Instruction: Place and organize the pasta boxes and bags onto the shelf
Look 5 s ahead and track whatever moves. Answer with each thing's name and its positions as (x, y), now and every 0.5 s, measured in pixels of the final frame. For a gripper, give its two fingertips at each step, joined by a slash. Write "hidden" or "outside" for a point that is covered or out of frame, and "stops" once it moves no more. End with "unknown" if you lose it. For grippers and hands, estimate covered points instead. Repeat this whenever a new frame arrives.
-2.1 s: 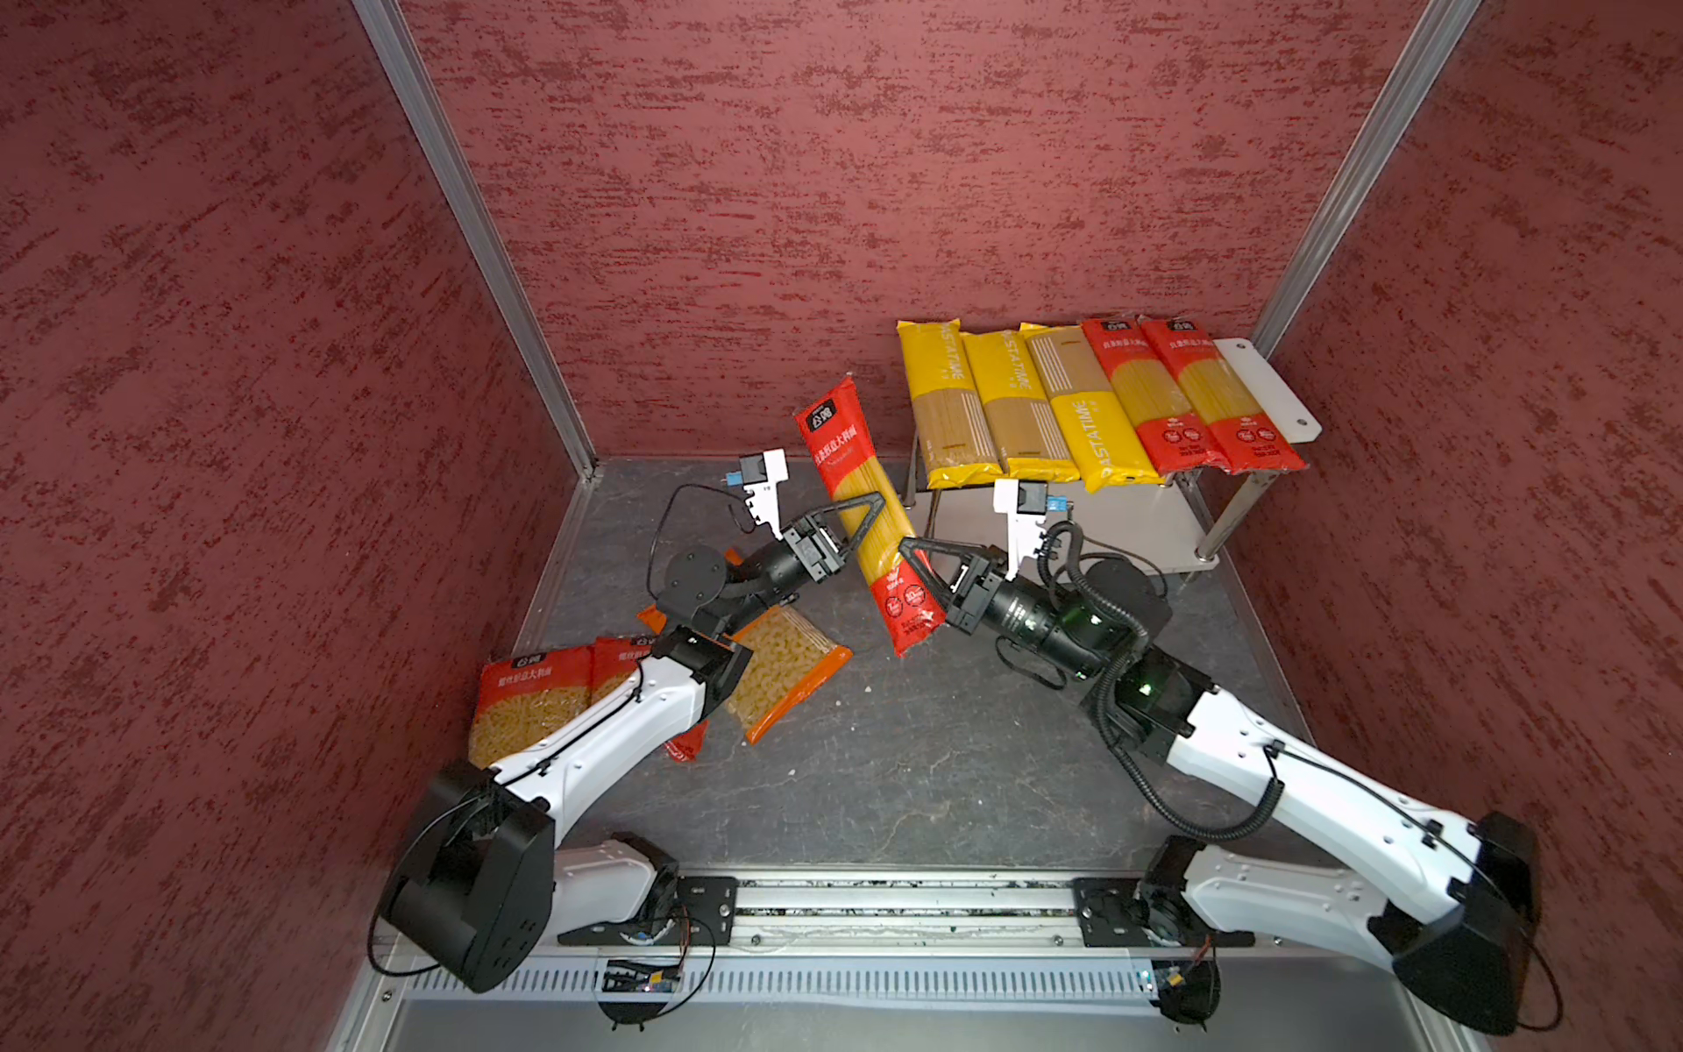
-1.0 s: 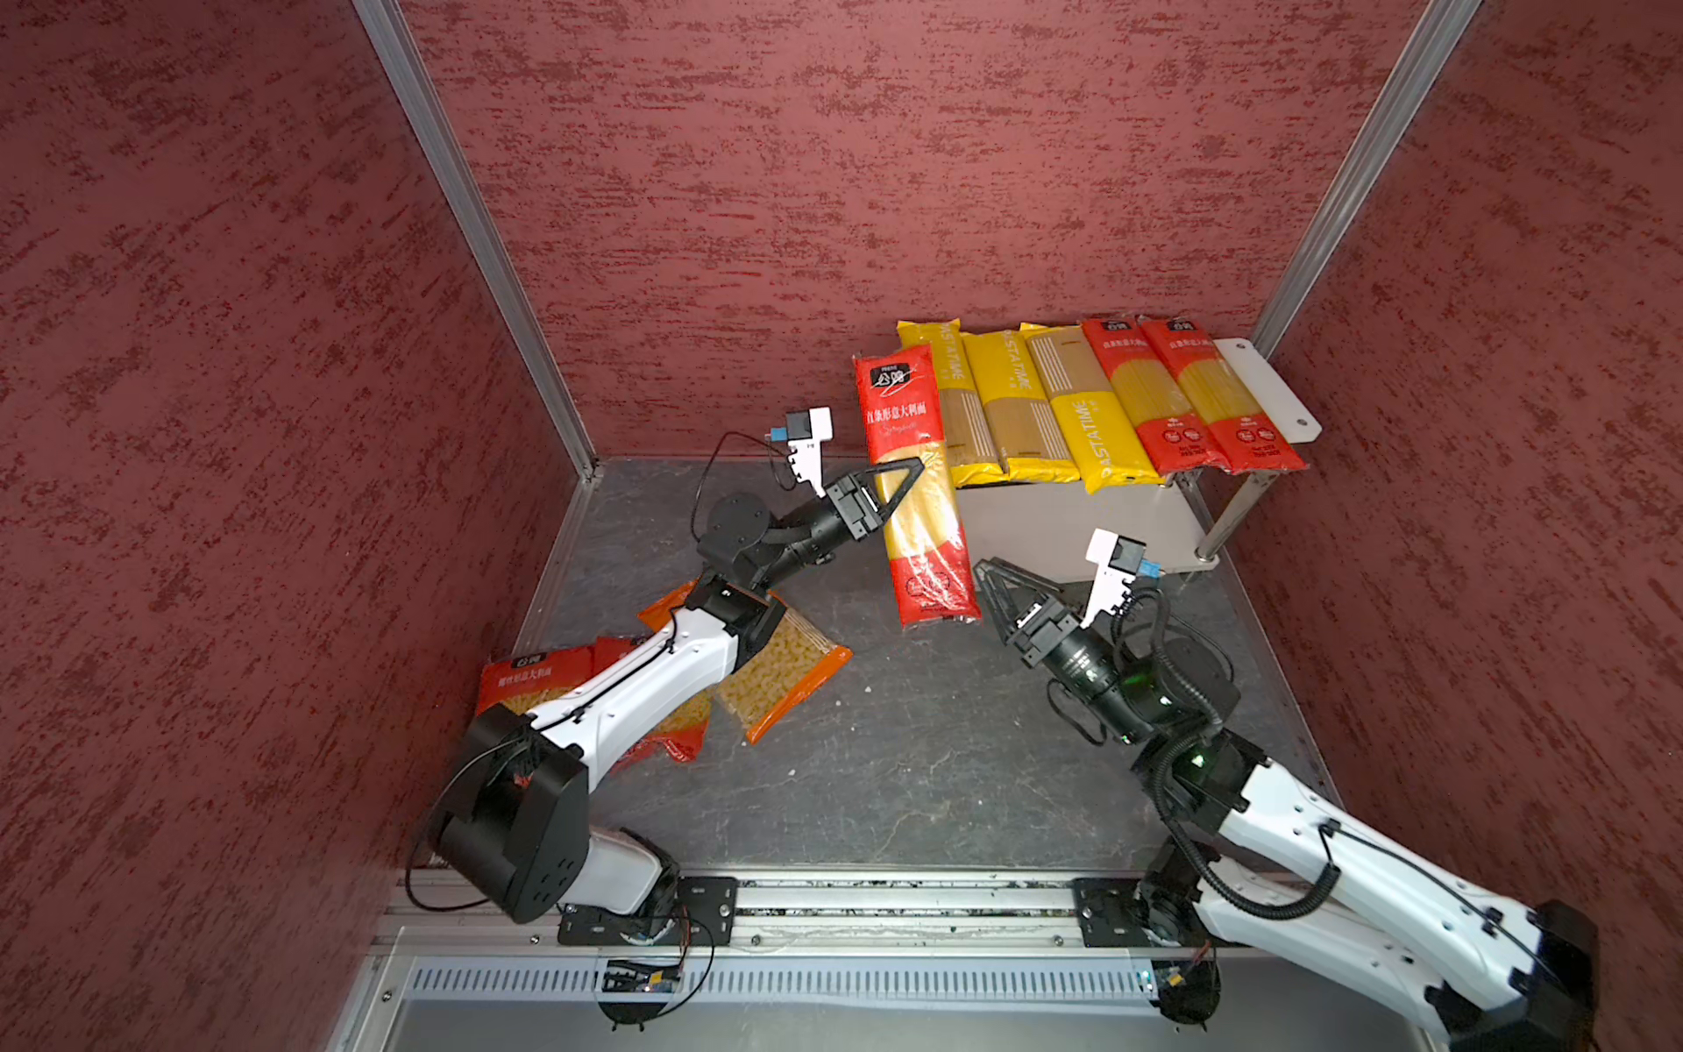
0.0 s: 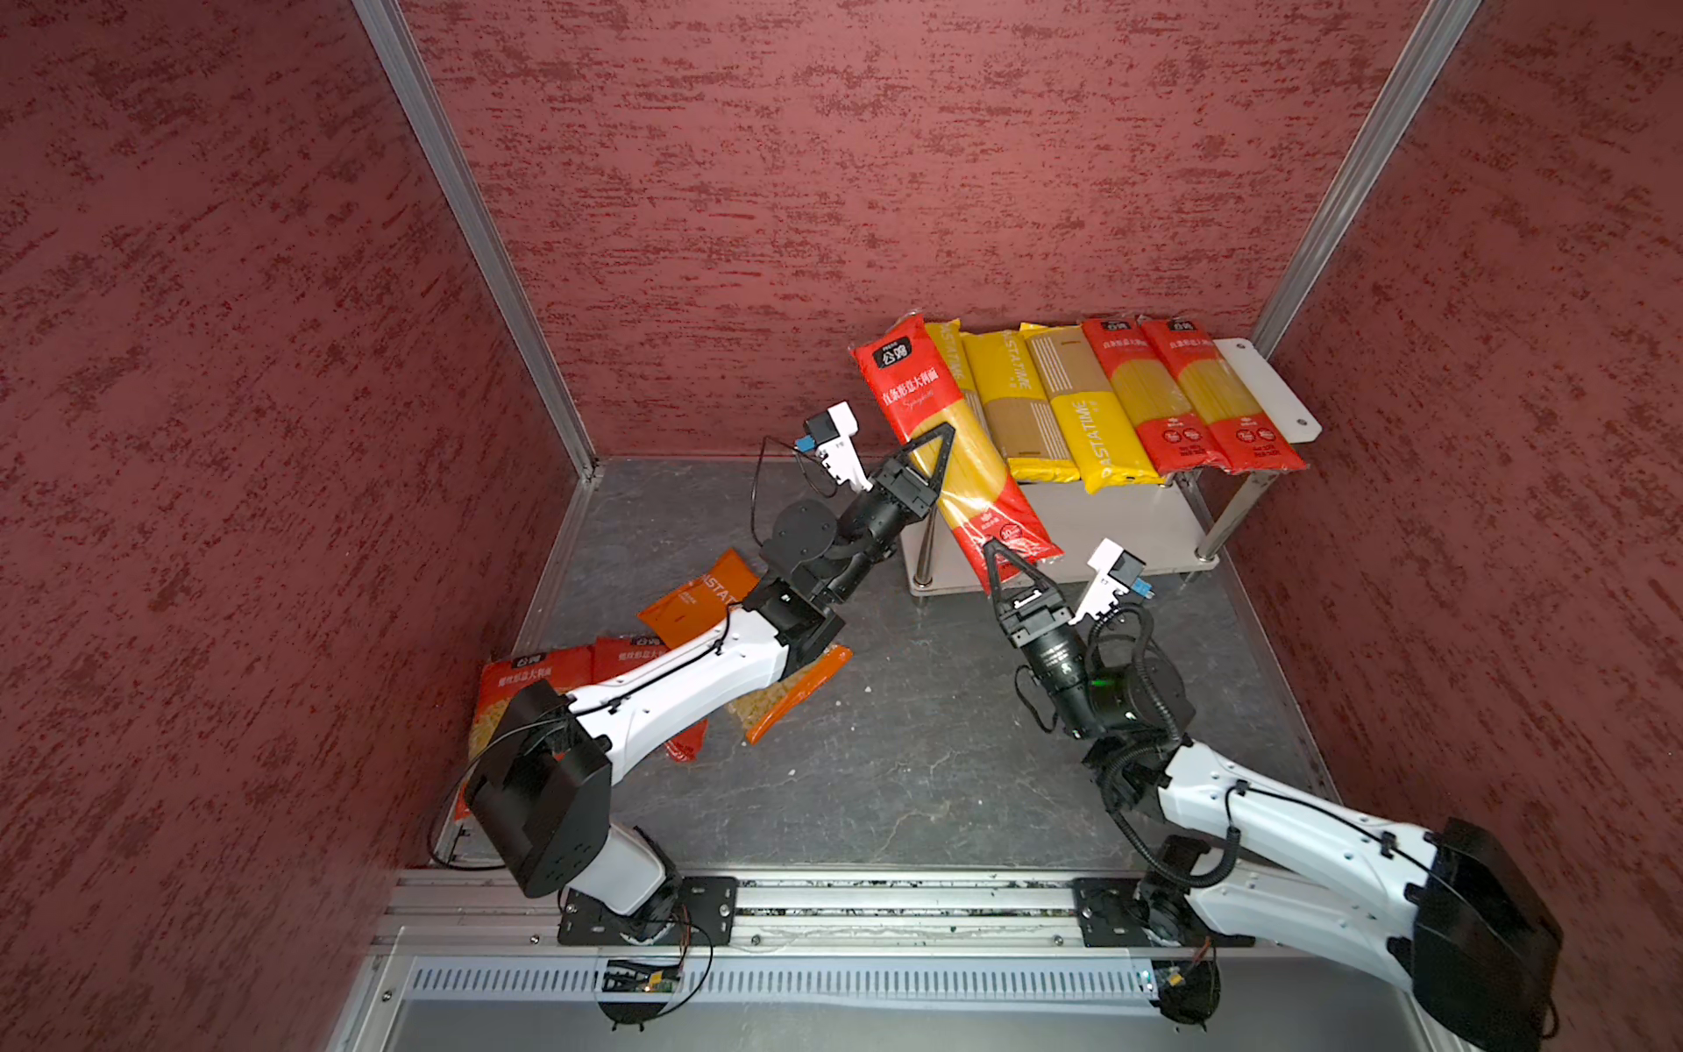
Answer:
red spaghetti bag: (955, 450) (961, 445) (983, 423) (1073, 379) (1246, 370) (1321, 387) (1333, 402) (1312, 401) (1297, 400) stops
robot's left gripper: (942, 430)/(948, 426) (946, 424)/(951, 420) (948, 416)/(961, 407) (917, 430)/(933, 419) (837, 537)/(857, 526) (832, 564)/(854, 551) (836, 575)/(857, 559) stops
robot's right gripper: (989, 544)/(989, 546) (1006, 533)/(1005, 535) (1021, 508)/(1021, 510) (1112, 439)/(1112, 443) (1290, 423)/(1286, 431) (1370, 441)/(1365, 449) (1365, 456)/(1360, 464) (1355, 448)/(1350, 457) (1336, 429)/(1327, 450) (1335, 446)/(1328, 479) (1340, 461)/(1339, 464)

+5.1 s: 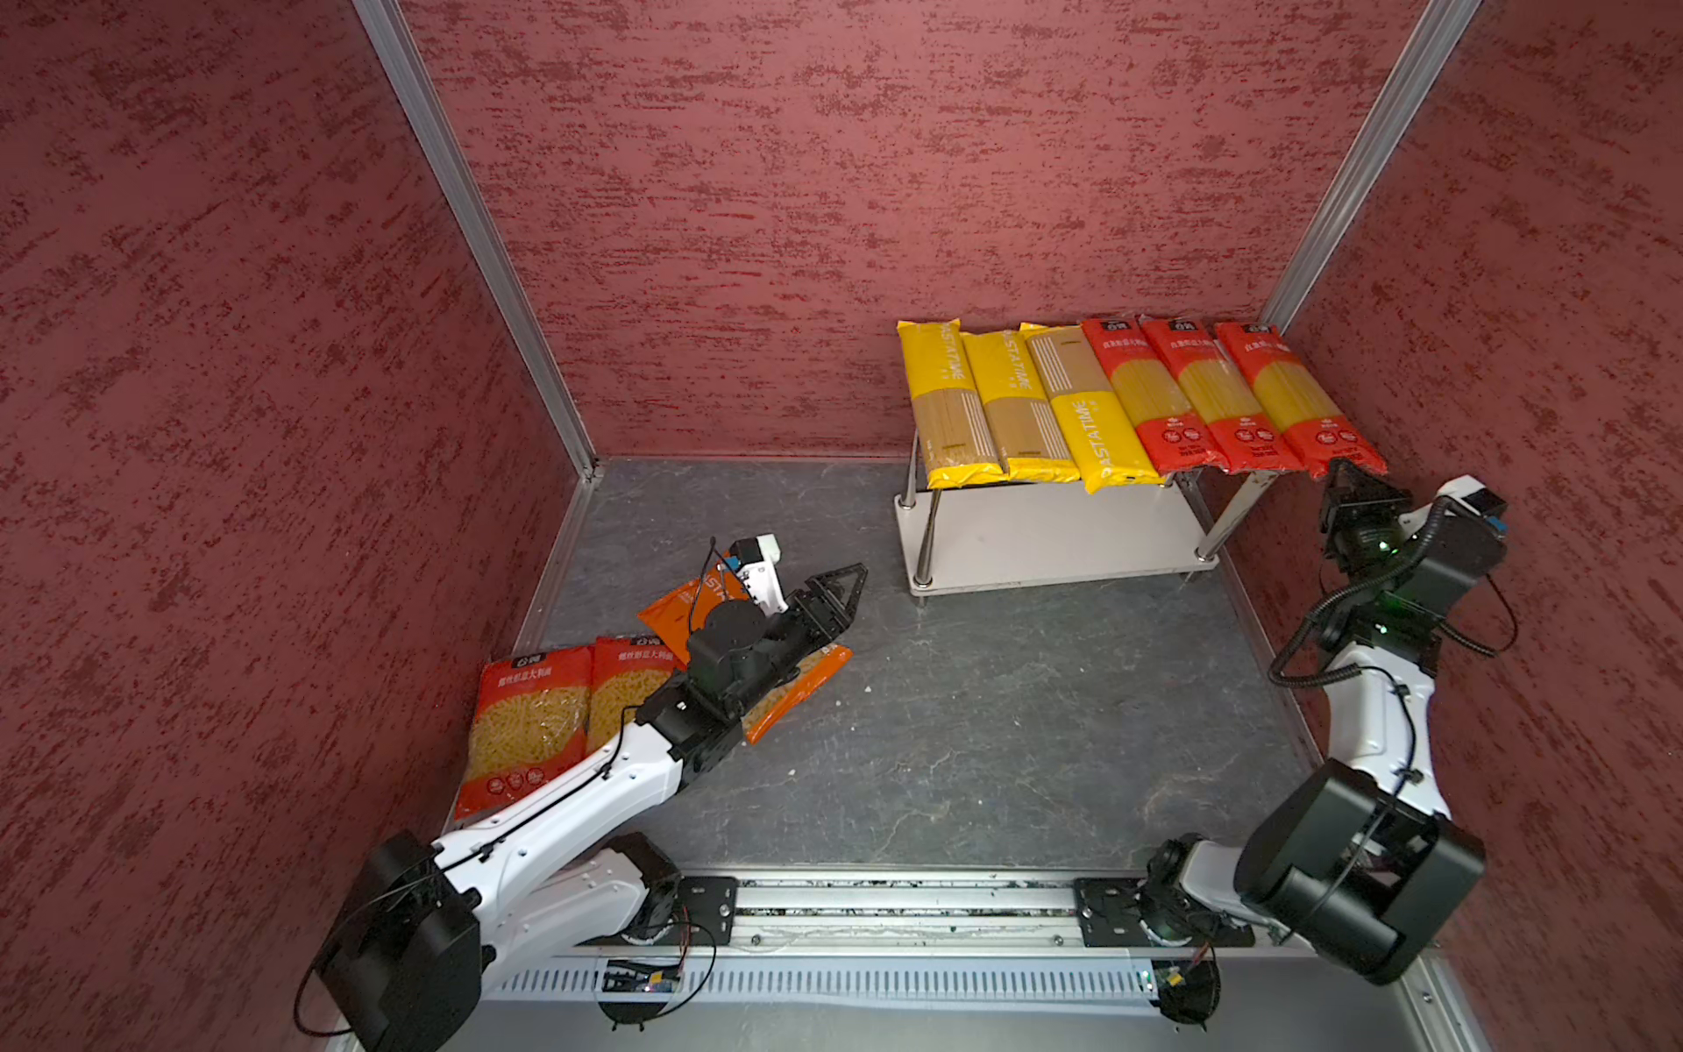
robot's right gripper: (1338, 457)/(1338, 459) (1318, 423)/(1318, 423) (1317, 438)/(1317, 438) (1305, 431)/(1305, 431) (1312, 424)/(1302, 447) (1323, 443)/(1312, 474) (1343, 435)/(1328, 464) (1333, 412)/(1321, 442) (1315, 437)/(1314, 442) (1325, 451)/(1325, 451) (1336, 443)/(1324, 481)

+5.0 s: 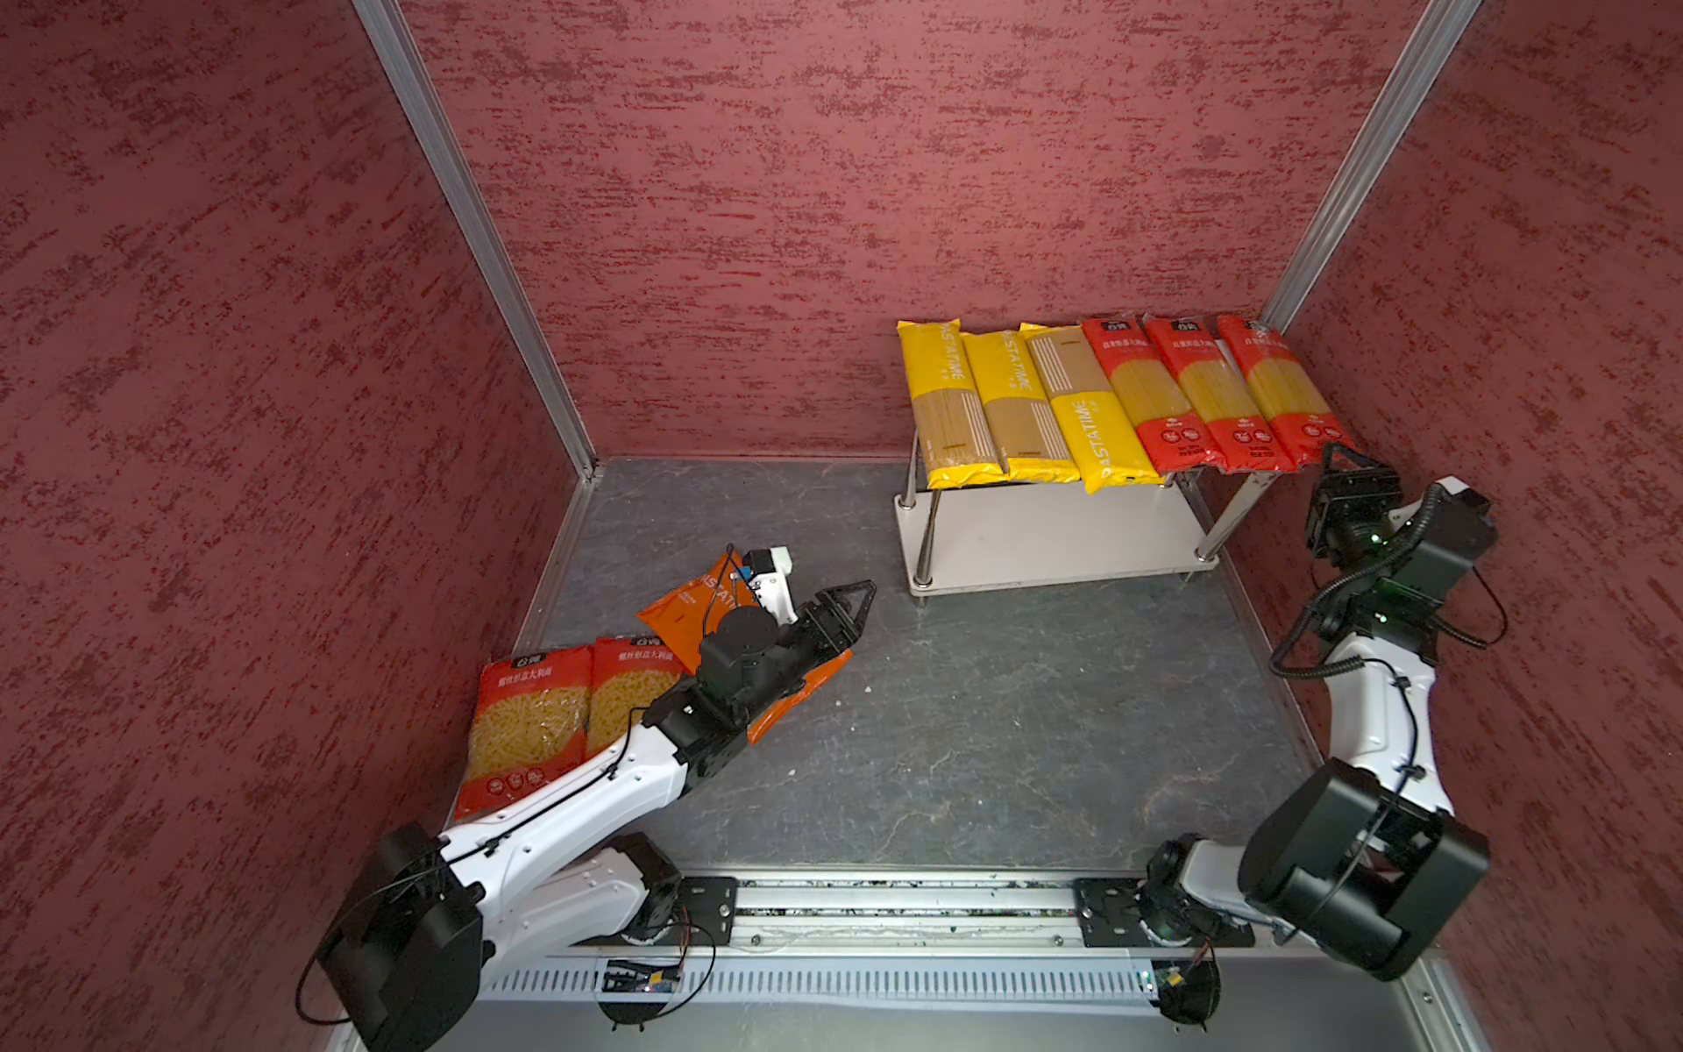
robot's left gripper: (849, 602)/(873, 587) (855, 609)/(879, 594) (858, 610)/(882, 595) (860, 612)/(885, 598) (863, 611)/(888, 597) (864, 605)/(892, 594) (837, 547)/(873, 546) (724, 602)/(760, 588) (683, 612)/(721, 593) (692, 614)/(735, 602) (714, 619)/(755, 611)
robot's right gripper: (1336, 443)/(1324, 481) (1340, 433)/(1330, 465) (1332, 447)/(1330, 459) (1324, 448)/(1324, 448) (1311, 434)/(1306, 460) (1283, 482)/(1279, 507) (1140, 521)/(1147, 531) (953, 569)/(973, 571) (763, 666)/(790, 668) (708, 712)/(734, 721) (674, 711)/(689, 719)

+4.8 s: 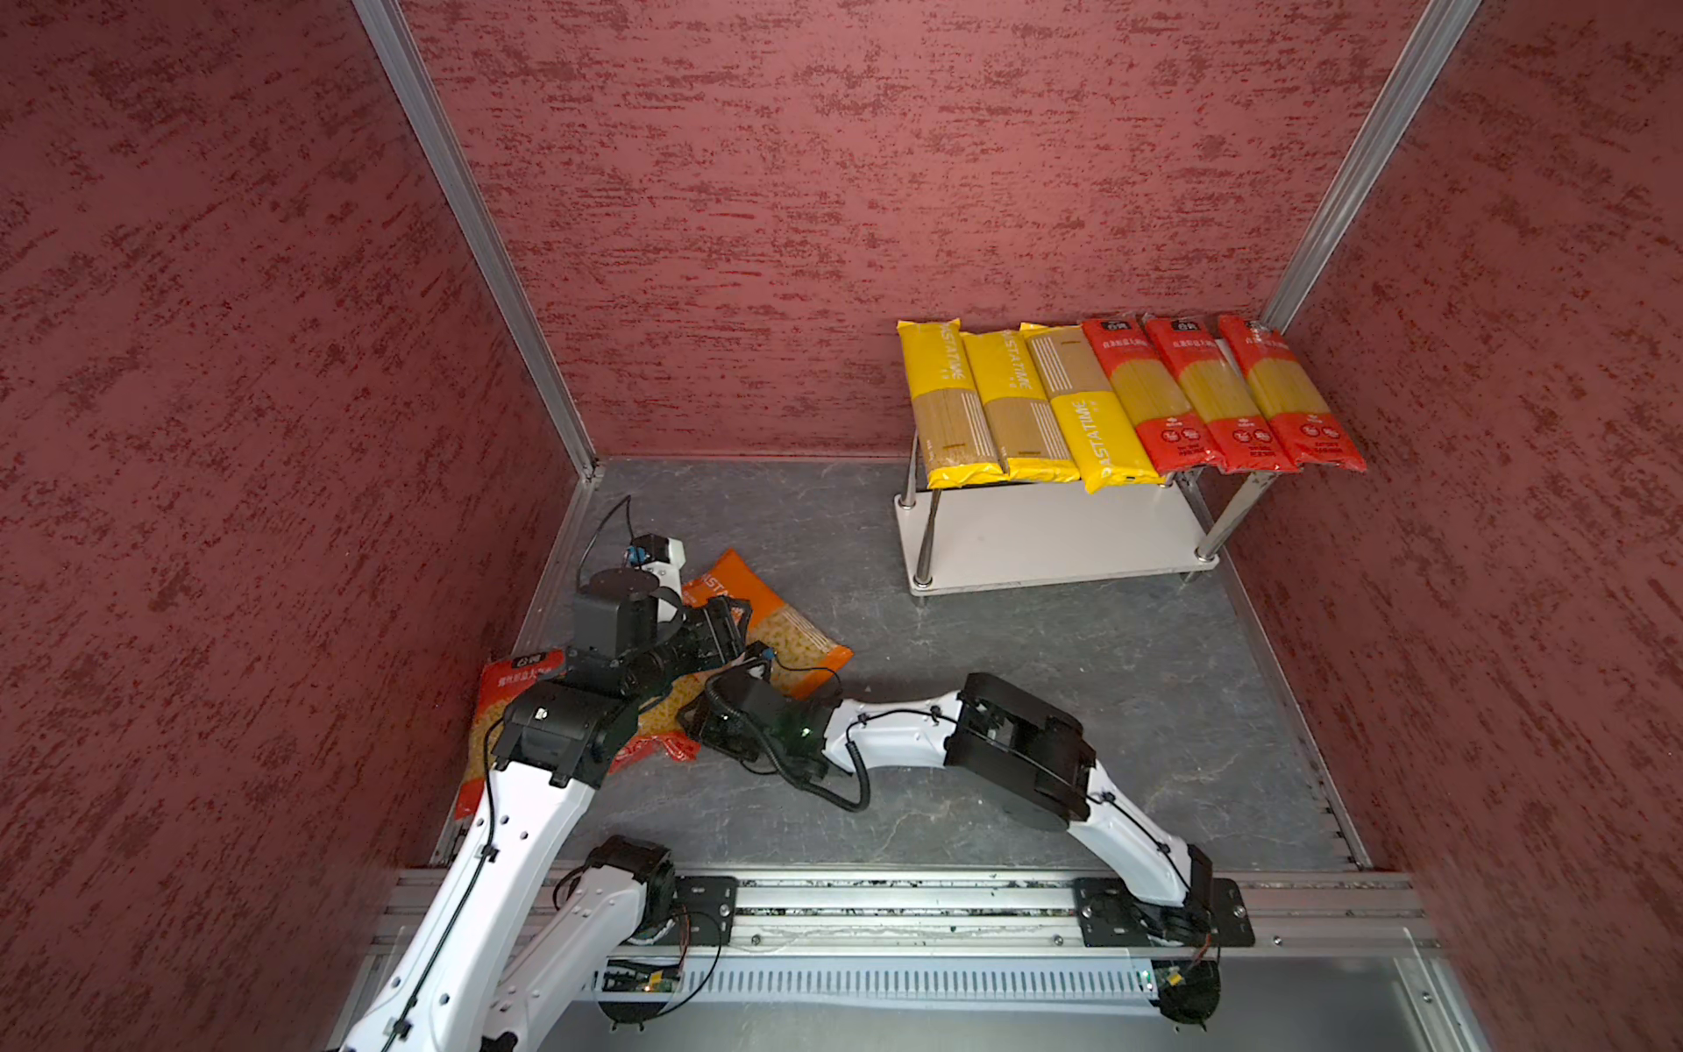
red macaroni bag: (644, 700) (635, 700) (659, 741) (816, 738) (939, 741) (957, 742) (978, 731) (996, 721) (995, 718) (1007, 704) (1021, 651)
robot's left gripper: (707, 617)/(749, 608) (721, 613)/(764, 607) (723, 600)/(764, 594) (747, 603)/(784, 596) (831, 693)/(870, 693) (863, 740)/(902, 736) (905, 737)/(938, 731) (941, 708)/(973, 703) (944, 748)/(975, 748) (972, 741)/(981, 742) (997, 678)/(1001, 680)
robot's right gripper: (682, 712)/(706, 724) (673, 709)/(676, 710) (670, 721)/(673, 721) (815, 703)/(817, 703) (1003, 719)/(1012, 725) (1001, 700)/(1036, 717) (986, 701)/(1010, 716) (1022, 681)/(1049, 703) (1023, 713)/(1040, 726) (1035, 703)/(1037, 704) (1057, 646)/(1059, 647)

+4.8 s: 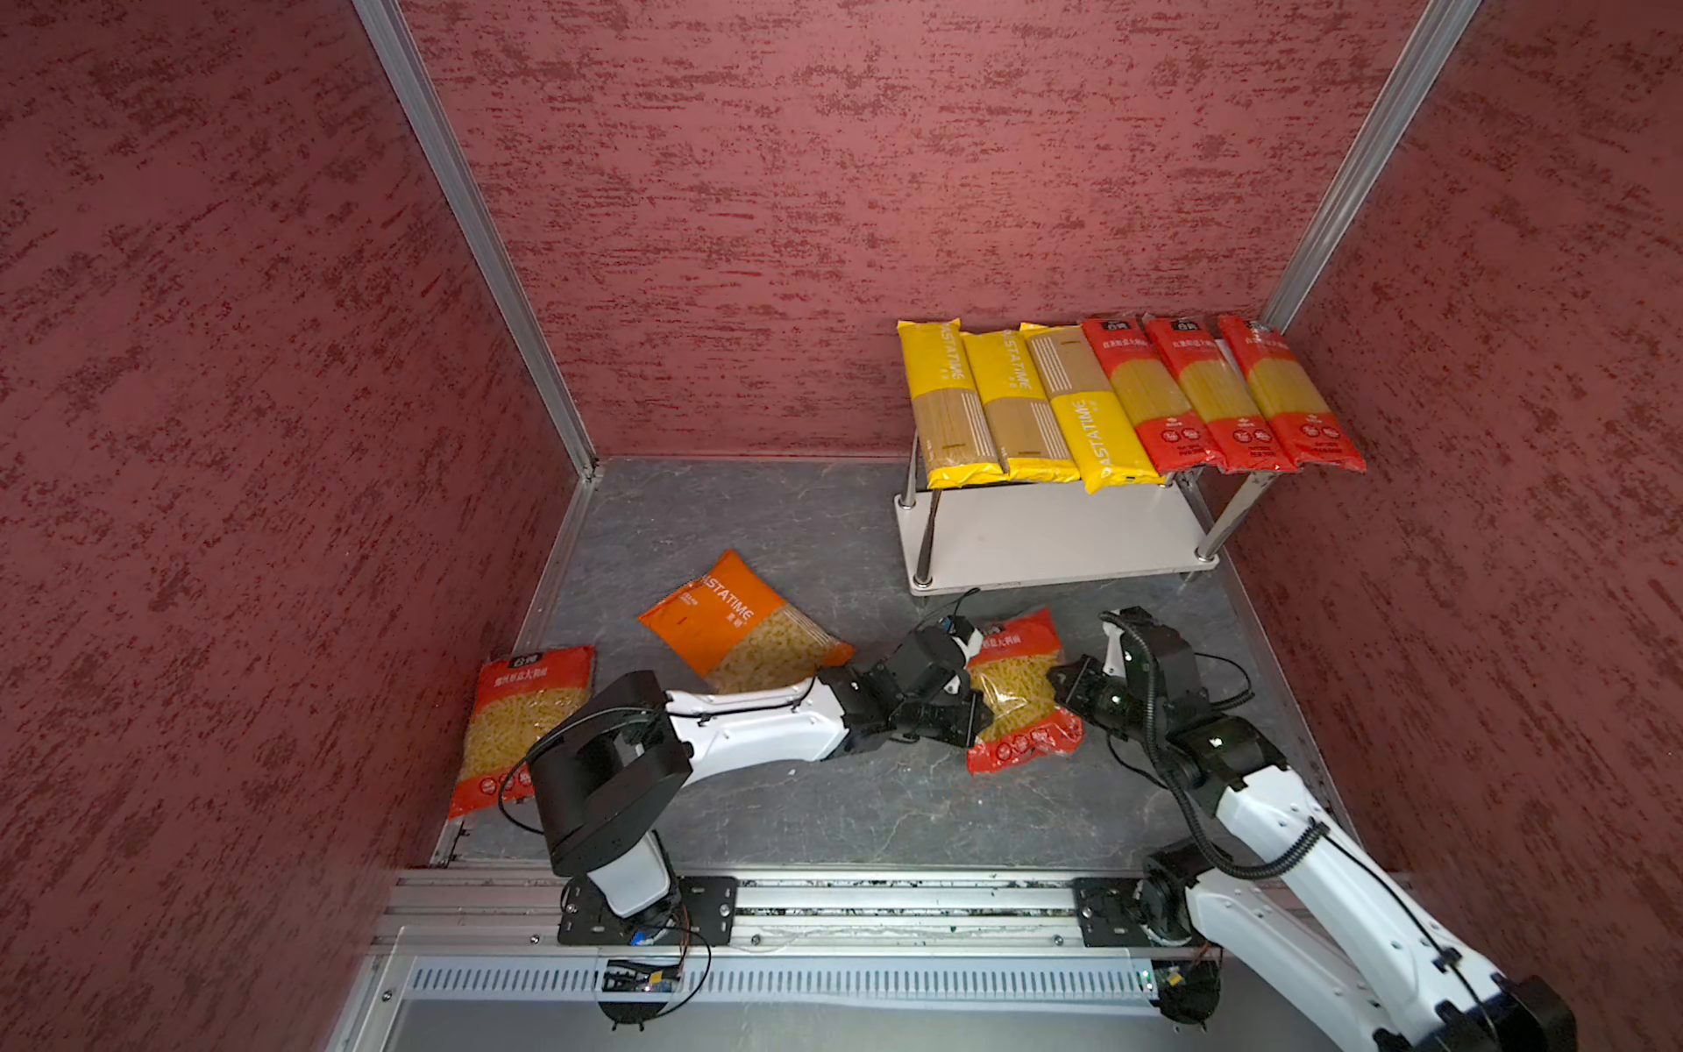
red macaroni bag: (1018, 692) (1026, 605) (998, 573) (989, 568) (990, 568) (992, 568) (1002, 568) (1013, 559) (1002, 535) (979, 540) (981, 537)
robot's left gripper: (985, 717)/(992, 718) (994, 628)/(998, 629) (982, 593)/(985, 594) (973, 581)/(977, 581) (974, 582)/(978, 582) (975, 584)/(980, 584) (964, 576)/(986, 578) (929, 596)/(952, 601) (851, 608)/(874, 609) stops
robot's right gripper: (1047, 675)/(1048, 676) (1060, 600)/(1062, 602) (1035, 559)/(1039, 562) (1040, 571)/(1062, 589) (1022, 605)/(1036, 637) (995, 594)/(999, 618) (1008, 590)/(1009, 596) (1045, 575)/(1045, 579) (996, 550)/(996, 554) (965, 574)/(967, 587) (986, 577)/(986, 579)

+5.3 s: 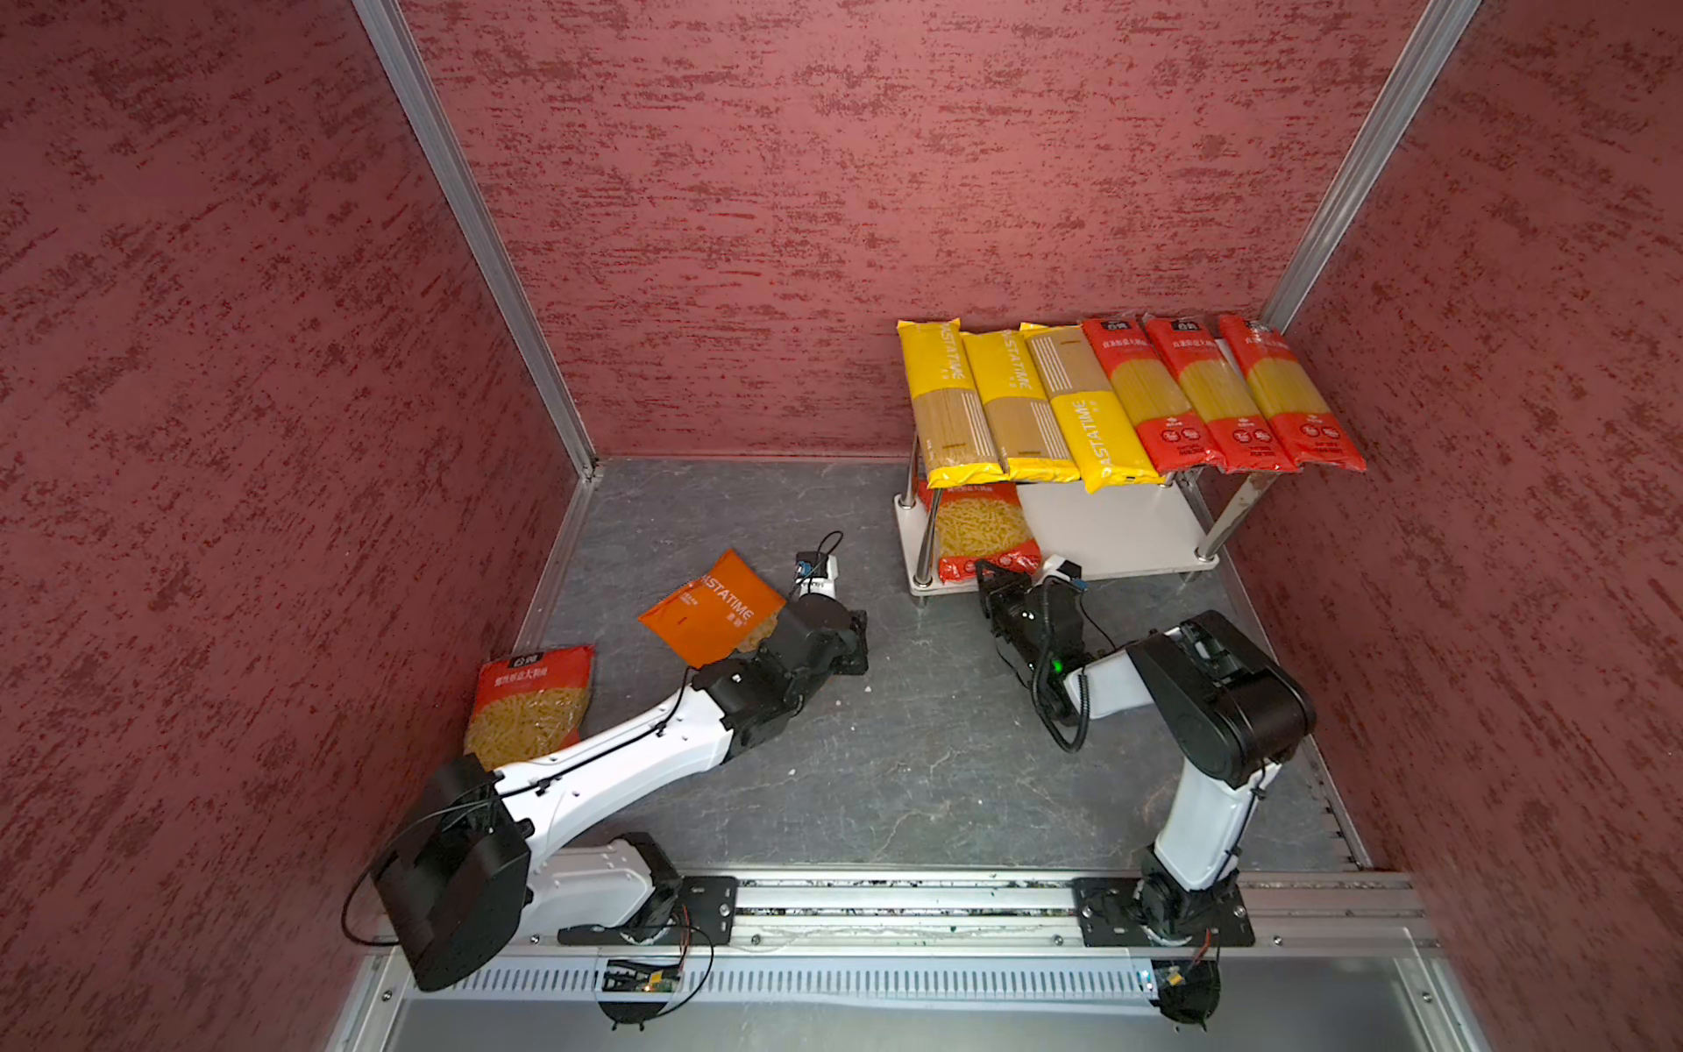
robot's left gripper: (841, 616)/(864, 616) (843, 618)/(865, 618) (844, 619)/(865, 619) (833, 616)/(855, 614) (770, 623)/(793, 617) (636, 688)/(676, 658) (584, 741)/(617, 693) (562, 767)/(587, 717) (566, 791)/(585, 741) (584, 779)/(589, 764) (598, 753)/(598, 752)
robot's right gripper: (980, 562)/(980, 564) (978, 578)/(979, 579) (977, 573)/(978, 582) (978, 568)/(982, 582) (892, 625)/(905, 634) (780, 654)/(799, 657) (821, 670)/(840, 671) (833, 670)/(852, 671) (834, 666)/(854, 666) (853, 648)/(874, 649) (855, 647)/(877, 648)

